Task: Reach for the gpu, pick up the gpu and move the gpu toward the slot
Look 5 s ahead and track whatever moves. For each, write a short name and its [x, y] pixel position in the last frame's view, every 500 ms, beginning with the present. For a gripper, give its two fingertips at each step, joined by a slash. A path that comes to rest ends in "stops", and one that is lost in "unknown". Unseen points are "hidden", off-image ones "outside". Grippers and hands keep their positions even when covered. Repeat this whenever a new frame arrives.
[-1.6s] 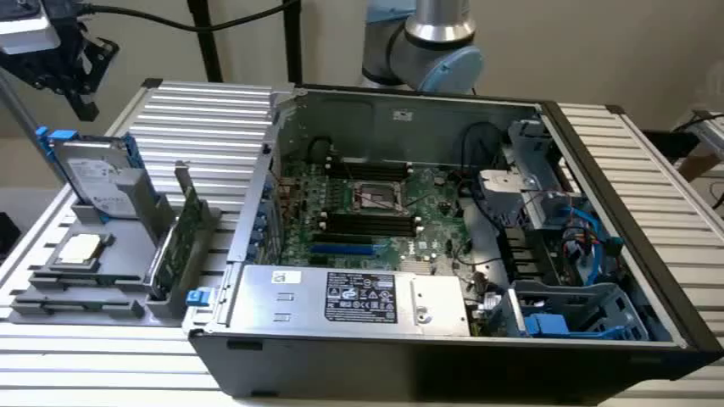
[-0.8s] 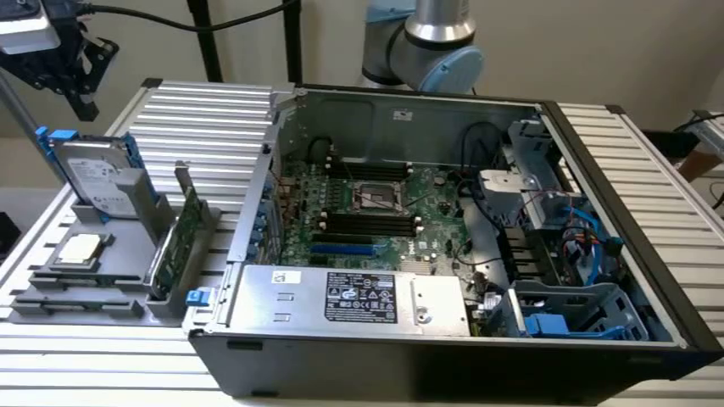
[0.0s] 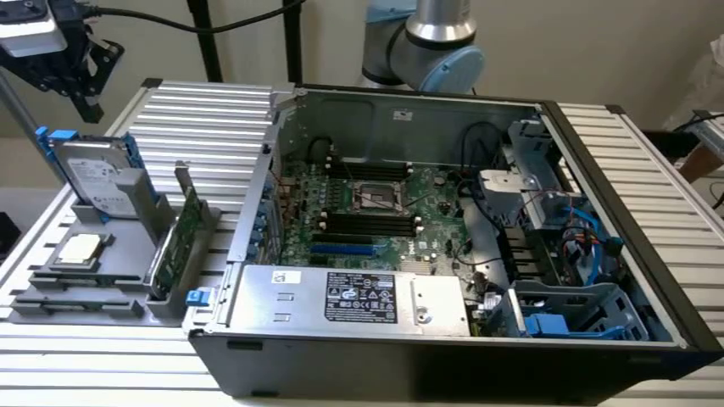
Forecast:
gripper: [95, 119]/[94, 119] [105, 125]/[105, 125] [106, 133]/[105, 133] [104, 144]/[104, 144] [108, 155]/[108, 155] [119, 165]/[118, 165] [132, 174]/[132, 174] [142, 181]/[141, 181] stops

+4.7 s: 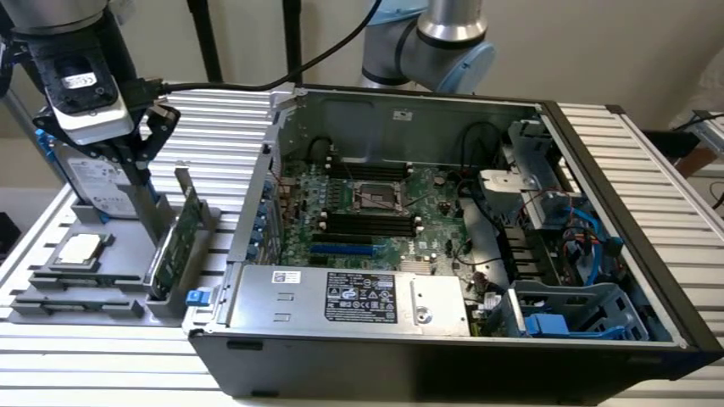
gripper: [142, 181]/[141, 181] [142, 181]/[141, 181] [151, 181]/[132, 181] [159, 181]/[124, 180] [161, 187]/[127, 186] [163, 194]/[129, 194] [164, 202]/[130, 201] [166, 210]/[132, 210] [170, 217]/[137, 216] [174, 222]/[141, 221] [176, 227]/[144, 226]

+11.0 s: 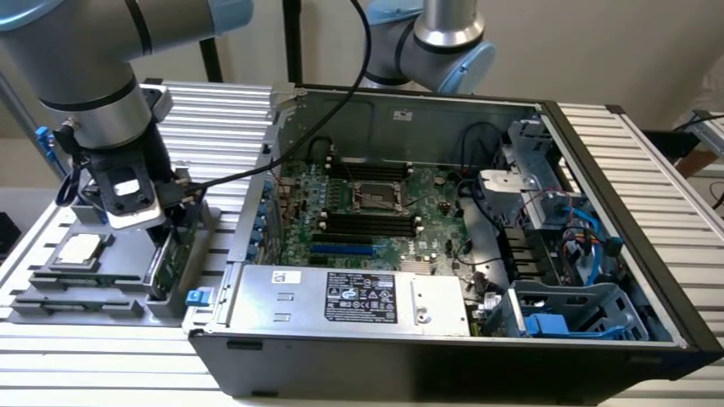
green graphics card: [174, 245] [174, 245] [174, 245] [174, 245] [174, 245] [173, 245] [171, 244] [170, 243] [168, 240] [165, 235] [163, 227]
gripper: [181, 239]/[160, 237] [182, 239]/[160, 237] [179, 239]/[164, 238] [178, 239]/[164, 238] [178, 239]/[165, 238] [176, 238]/[164, 236] [174, 236]/[162, 235] [173, 235]/[161, 234] [172, 232]/[159, 230] [169, 227]/[156, 225] [165, 220]/[152, 218]

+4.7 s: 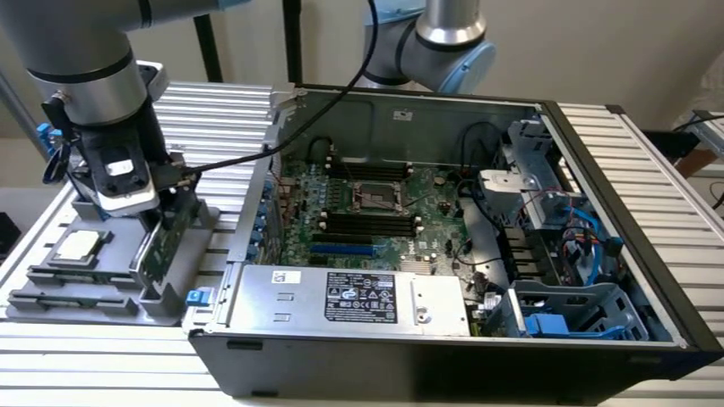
green graphics card: [164, 233] [162, 224] [160, 214] [158, 205] [156, 196] [161, 183] [174, 168] [190, 154] [207, 140] [230, 135] [252, 134]
gripper: [168, 224]/[155, 223] [163, 216]/[150, 214] [159, 204]/[145, 203] [156, 191]/[142, 189] [158, 177]/[143, 175] [167, 162]/[152, 160] [182, 147]/[166, 145] [199, 130]/[182, 127] [217, 114]/[200, 111] [240, 108]/[222, 105] [264, 107]/[246, 105]

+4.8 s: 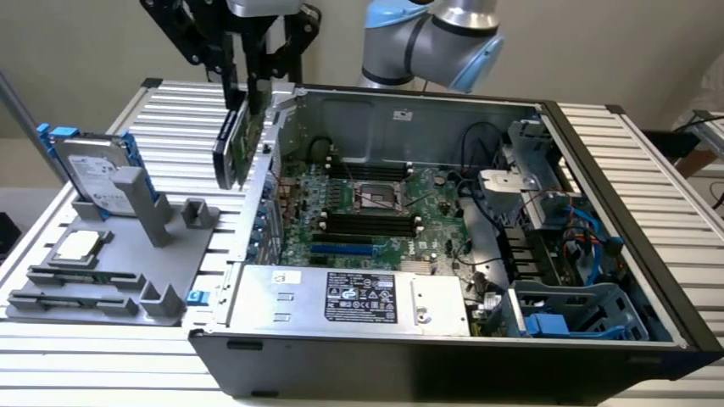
green graphics card: [243, 133] [265, 135] [287, 136] [304, 136] [319, 137] [332, 140] [346, 143] [359, 146] [372, 149] [382, 152] [391, 154]
gripper: [254, 107]/[236, 105] [278, 108]/[261, 105] [302, 108]/[285, 106] [320, 109]/[302, 107] [332, 110]/[315, 108] [347, 111]/[329, 109] [361, 113]/[343, 110] [372, 116]/[355, 113] [381, 120]/[365, 118] [390, 124]/[374, 122] [398, 127]/[383, 125]

